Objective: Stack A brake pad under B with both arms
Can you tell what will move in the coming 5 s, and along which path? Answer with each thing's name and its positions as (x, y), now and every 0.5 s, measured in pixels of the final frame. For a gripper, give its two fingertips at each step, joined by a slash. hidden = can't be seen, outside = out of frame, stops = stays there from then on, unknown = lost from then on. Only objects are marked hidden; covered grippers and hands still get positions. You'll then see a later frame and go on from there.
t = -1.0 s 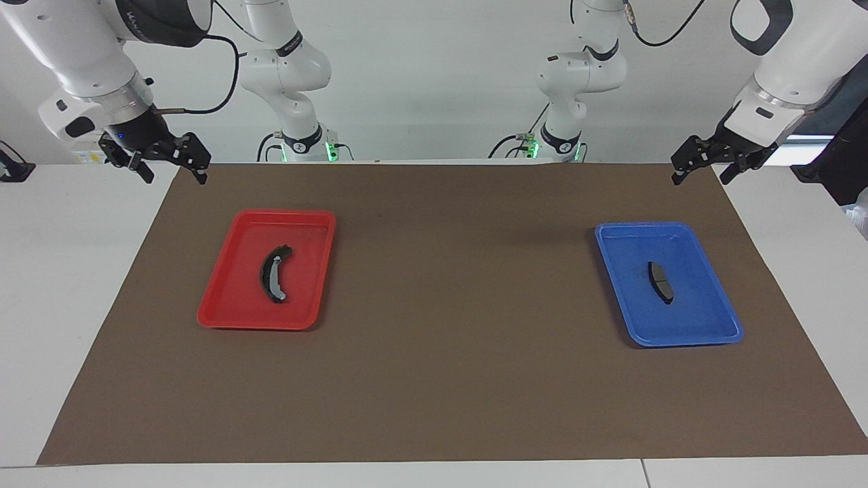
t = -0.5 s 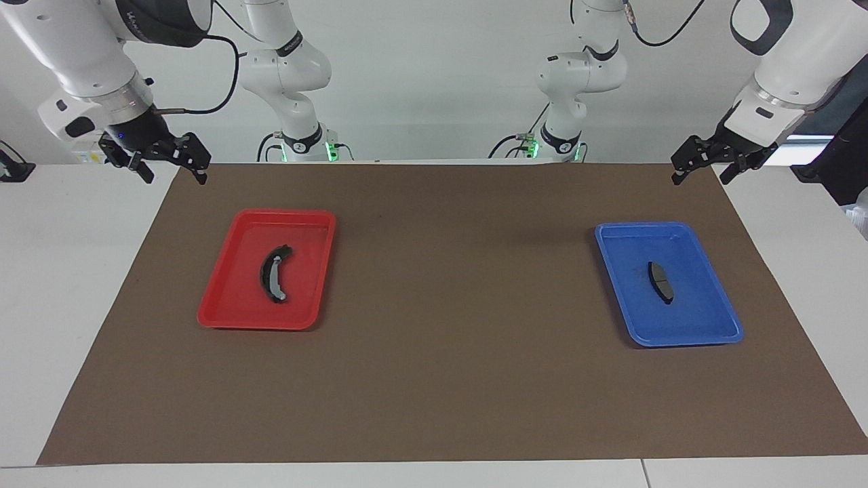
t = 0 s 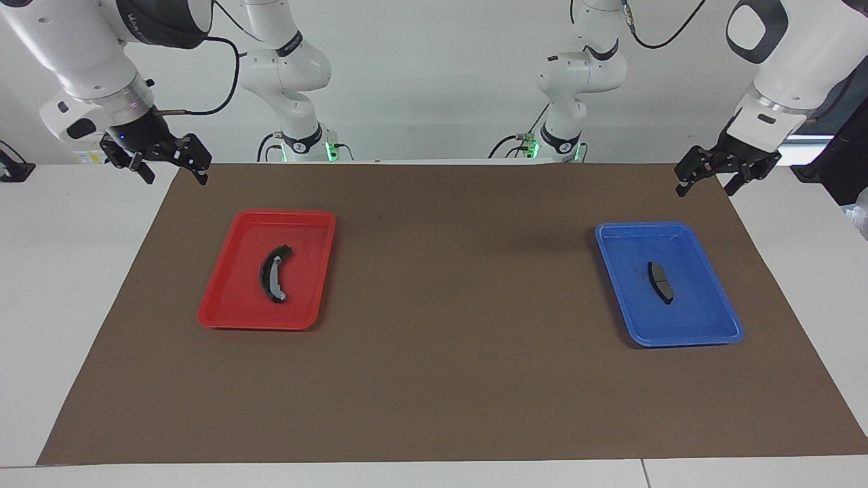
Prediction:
curved brake shoe with grey rib: (274, 274) (274, 274) (274, 274) (274, 274) (274, 274) (275, 275) (276, 274) (271, 270) (244, 242) (239, 237) (271, 244)
small dark brake pad: (660, 282) (660, 282) (660, 282) (660, 282) (660, 282) (661, 283) (626, 282) (540, 278) (480, 284) (464, 290) (462, 290)
robot's left gripper: (684, 193)/(729, 191) (667, 229)/(708, 227) (665, 275)/(701, 271) (652, 284)/(685, 280) (646, 280)/(676, 276) (652, 281)/(666, 279) (627, 279)/(642, 279) (526, 273)/(541, 272) (467, 281)/(482, 281) (453, 287)/(469, 287) (461, 290)/(497, 288)
robot's right gripper: (152, 180)/(202, 181) (180, 198)/(228, 197) (245, 257)/(286, 256) (250, 272)/(287, 272) (259, 274)/(290, 273) (262, 277)/(287, 274) (266, 277)/(283, 275) (261, 273)/(278, 271) (232, 234)/(252, 232) (228, 232)/(248, 230) (235, 236)/(255, 234)

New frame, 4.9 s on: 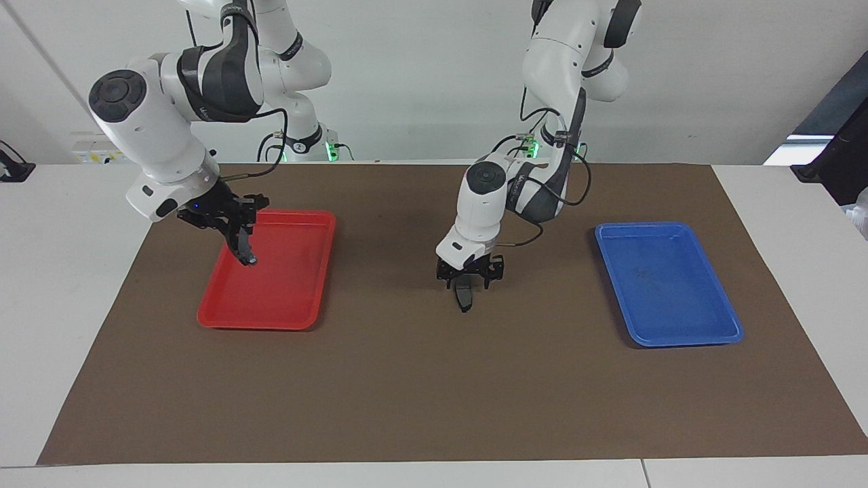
curved brake shoe with grey rib: (240, 239) (348, 257) (444, 282) (453, 290) (460, 291) (458, 286) (451, 286) (455, 279) stops
robot's left gripper: (450, 287)/(483, 287) (519, 279)/(558, 275) (610, 255)/(652, 253) (661, 222)/(706, 219) (679, 204)/(724, 202) (674, 205)/(719, 203) (675, 205)/(720, 203) (683, 204)/(727, 201) stops
robot's right gripper: (229, 233)/(249, 231) (313, 242)/(333, 240) (433, 284)/(451, 284) (444, 295)/(461, 295) (445, 290)/(461, 289) (445, 285)/(461, 284) (439, 284)/(456, 283) (439, 278)/(456, 277) (442, 278)/(458, 278) (441, 276)/(463, 275) (348, 264)/(392, 269)

